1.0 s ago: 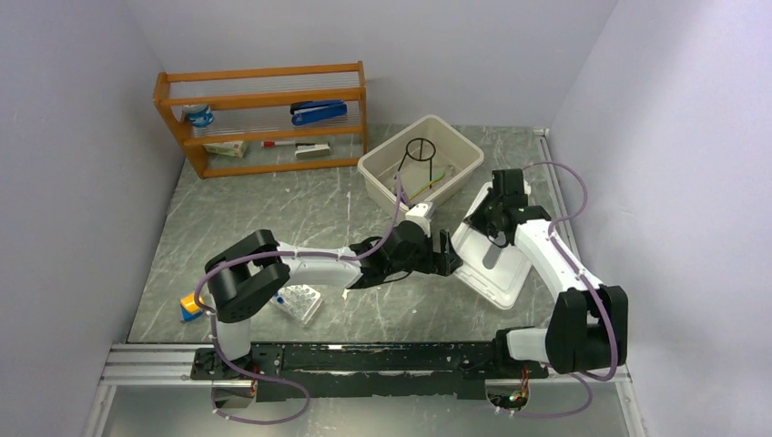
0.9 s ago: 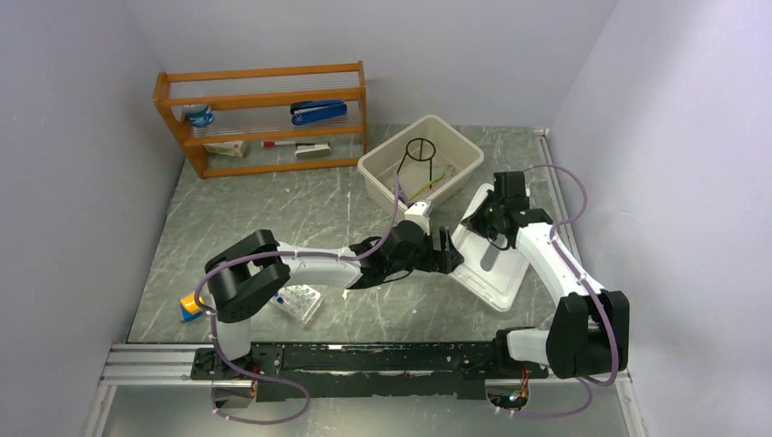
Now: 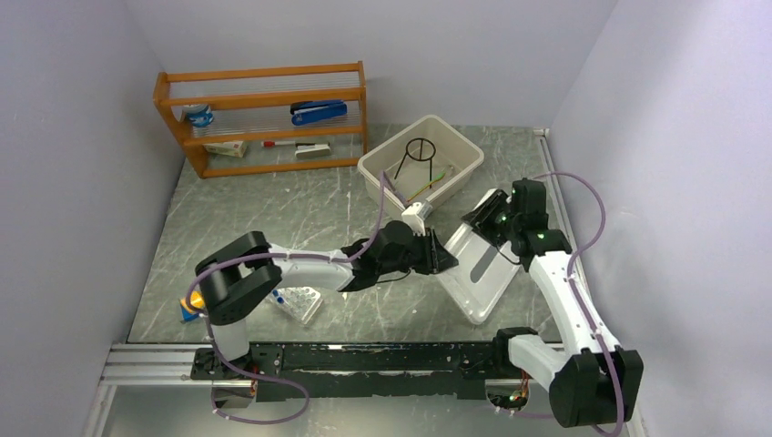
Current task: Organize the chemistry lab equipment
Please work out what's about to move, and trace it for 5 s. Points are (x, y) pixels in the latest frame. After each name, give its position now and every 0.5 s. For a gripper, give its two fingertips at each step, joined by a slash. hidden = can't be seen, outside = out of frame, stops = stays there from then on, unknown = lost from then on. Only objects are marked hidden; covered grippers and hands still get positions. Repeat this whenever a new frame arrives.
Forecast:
white plastic bin lid: (485, 258) (462, 195) (437, 157) (428, 157) (425, 162) (423, 167) (423, 167) (423, 166) (424, 163) stops
robot's left gripper: (453, 263)/(458, 263) (441, 188)/(444, 188) (398, 153)/(400, 151) (392, 162)/(394, 159) (379, 174)/(390, 167) (349, 155)/(377, 148) (349, 179)/(370, 175) (356, 183)/(371, 179) (358, 183)/(373, 179) (361, 168)/(370, 166) (354, 164)/(369, 161)
robot's right gripper: (464, 218)/(473, 227) (493, 157)/(512, 168) (476, 177)/(494, 190) (461, 174)/(476, 185) (452, 181)/(466, 191) (450, 182)/(460, 192) (453, 181)/(463, 192) (454, 187)/(457, 190) (453, 185)/(453, 187) (449, 182)/(453, 190) (447, 181)/(454, 189)

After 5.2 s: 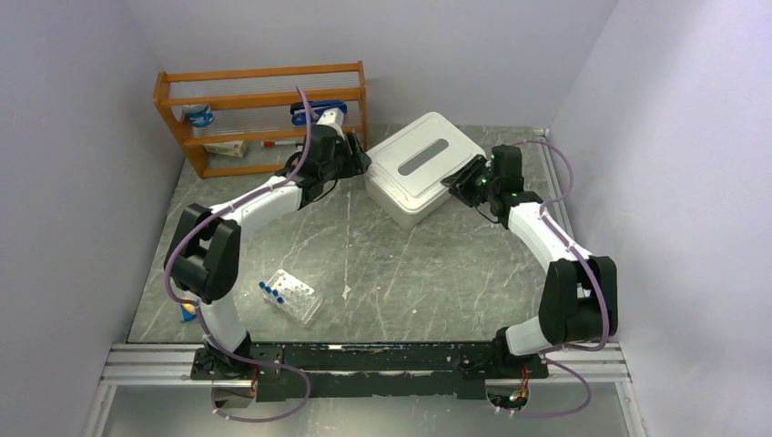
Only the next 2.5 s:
robot's left gripper: (354, 164)/(370, 162) (352, 165)/(368, 162) (341, 149)/(367, 148) (299, 144)/(334, 147) (244, 177)/(286, 182) (171, 203)/(219, 197)
robot's right gripper: (442, 181)/(449, 189) (440, 176)/(448, 185) (457, 156)/(473, 165) (415, 163)/(434, 165) (426, 172)/(455, 175) (487, 187)/(526, 202)

